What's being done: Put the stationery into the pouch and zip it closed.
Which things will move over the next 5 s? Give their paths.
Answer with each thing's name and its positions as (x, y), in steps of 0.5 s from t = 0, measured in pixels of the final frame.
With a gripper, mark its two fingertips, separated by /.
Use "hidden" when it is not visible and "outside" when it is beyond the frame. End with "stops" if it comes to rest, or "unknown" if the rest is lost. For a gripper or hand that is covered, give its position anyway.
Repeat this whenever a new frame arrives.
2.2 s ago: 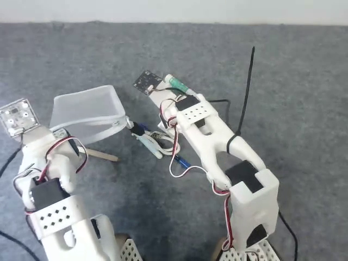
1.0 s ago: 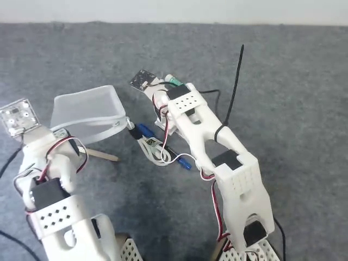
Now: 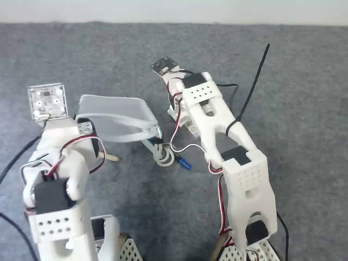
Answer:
translucent zipper pouch: (116, 118) (117, 116) (117, 106) (117, 96) (117, 89) stops
white eraser: (191, 127) (194, 125) (195, 124) (196, 123) (198, 120) (204, 116) (209, 120) (206, 127) (189, 120) (172, 114) (159, 103)
left gripper: (78, 125)/(82, 127) (79, 114)/(84, 116) (80, 103)/(84, 105) (80, 93)/(84, 94) (80, 84)/(85, 86) stops
right gripper: (185, 126)/(194, 120) (188, 124)/(197, 119) (189, 123)/(198, 118) (190, 122)/(199, 117) (192, 118)/(201, 114) (197, 112)/(207, 108) (201, 115)/(213, 110) (196, 120)/(208, 114) (178, 115)/(190, 107) (160, 109)/(172, 101) (146, 98)/(158, 90)

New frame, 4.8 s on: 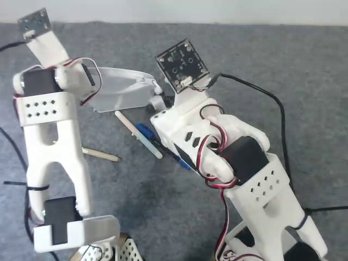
white eraser: (162, 110) (154, 93) (148, 76) (143, 68) (134, 62) (126, 66) (124, 75) (123, 83) (115, 97) (113, 98) (111, 98)
right gripper: (150, 105)/(162, 97) (141, 86)/(153, 79) (135, 69)/(148, 63) (131, 59)/(144, 54) (123, 53)/(135, 47) (113, 57)/(125, 51) (110, 67)/(121, 61) (113, 79)/(122, 71) (114, 79)/(139, 58) (134, 79)/(159, 60) (164, 72)/(189, 60)

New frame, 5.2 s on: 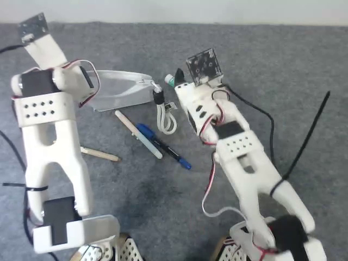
green and white glue stick: (181, 88) (181, 88) (181, 88) (181, 88) (181, 88) (181, 88) (183, 92) (191, 102) (198, 111) (202, 115) (201, 116)
right gripper: (179, 68)/(203, 59) (180, 66)/(204, 60) (177, 71)/(200, 64) (176, 81)/(199, 71) (177, 91)/(199, 79) (178, 96)/(197, 84) (182, 99)/(197, 89) (187, 106)/(201, 96) (193, 113)/(206, 104) (194, 113)/(207, 105) (192, 110)/(206, 103)

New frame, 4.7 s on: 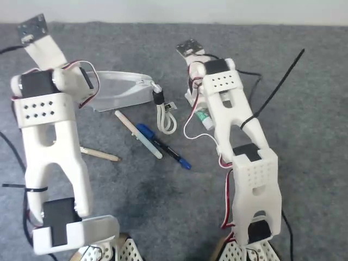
green and white glue stick: (202, 115) (201, 116) (200, 118) (200, 119) (199, 118) (199, 112) (200, 109) (195, 113) (180, 116) (161, 117) (133, 90)
right gripper: (194, 111)/(207, 104) (191, 110)/(205, 102) (191, 113)/(204, 106) (192, 116)/(203, 109) (191, 113)/(202, 108) (192, 106)/(203, 103) (192, 102)/(204, 99) (186, 106)/(199, 102) (170, 111)/(183, 103) (148, 114)/(162, 103) (118, 86)/(135, 75)

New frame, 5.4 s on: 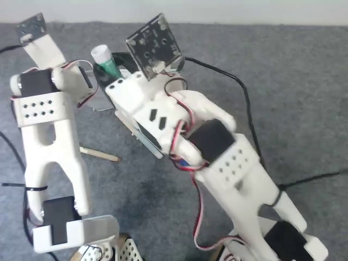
translucent zipper pouch: (115, 89) (115, 89) (115, 89) (115, 90) (115, 91) (115, 91) (115, 91) (103, 89) (85, 90) (67, 92) (64, 92)
white eraser: (109, 99) (109, 99) (109, 99) (109, 99) (109, 99) (109, 99) (109, 99) (104, 98) (88, 98) (72, 98) (69, 98)
green and white glue stick: (111, 67) (108, 58) (110, 67) (114, 78) (117, 89) (116, 92) (114, 90) (107, 88) (90, 88) (73, 89) (69, 89)
left gripper: (78, 86)/(83, 88) (78, 86)/(83, 88) (78, 86)/(83, 88) (78, 87)/(83, 88) (78, 87)/(83, 89) (78, 87)/(83, 89) (77, 87)/(82, 89) (66, 89)/(71, 90) (51, 94)/(55, 96) (36, 100)/(40, 101) (33, 101)/(36, 102)
right gripper: (95, 64)/(113, 53) (92, 53)/(110, 43) (94, 61)/(109, 51) (99, 74)/(113, 63) (104, 86)/(117, 75) (110, 83)/(129, 65) (133, 82)/(153, 65) (140, 89)/(166, 80) (142, 109)/(165, 98) (144, 130)/(165, 115) (143, 137)/(163, 122)

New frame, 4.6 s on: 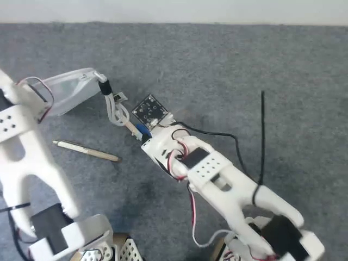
translucent zipper pouch: (64, 92) (64, 92) (64, 92) (64, 92) (64, 92) (64, 92) (64, 92) (64, 92) (64, 92) (64, 92) (75, 93)
white eraser: (69, 98) (69, 98) (69, 98) (69, 98) (69, 98) (69, 98) (69, 98) (69, 98) (69, 98) (69, 98) (77, 98)
green and white glue stick: (69, 89) (69, 89) (69, 89) (69, 89) (69, 89) (69, 89) (69, 89) (69, 89) (69, 89) (69, 89) (79, 94)
blue and black marker: (164, 146) (164, 146) hidden hidden (169, 145) (174, 144) (181, 144) hidden hidden (188, 151) (191, 152)
left gripper: (33, 101)/(36, 102) (33, 101)/(36, 102) (33, 101)/(36, 102) (33, 101)/(36, 102) (33, 101)/(36, 102) (33, 101)/(36, 102) (33, 101)/(36, 102) (33, 101)/(36, 102) (33, 101)/(36, 102) (33, 101)/(36, 102) (43, 98)/(47, 100)
right gripper: (144, 134)/(165, 119) (142, 138)/(163, 122) (144, 141)/(164, 126) (150, 141)/(168, 126) (155, 141)/(173, 127) (162, 140)/(179, 127) (169, 139)/(185, 126) (169, 142)/(184, 131) (170, 143)/(183, 133) (172, 141)/(181, 134) (173, 139)/(180, 133)

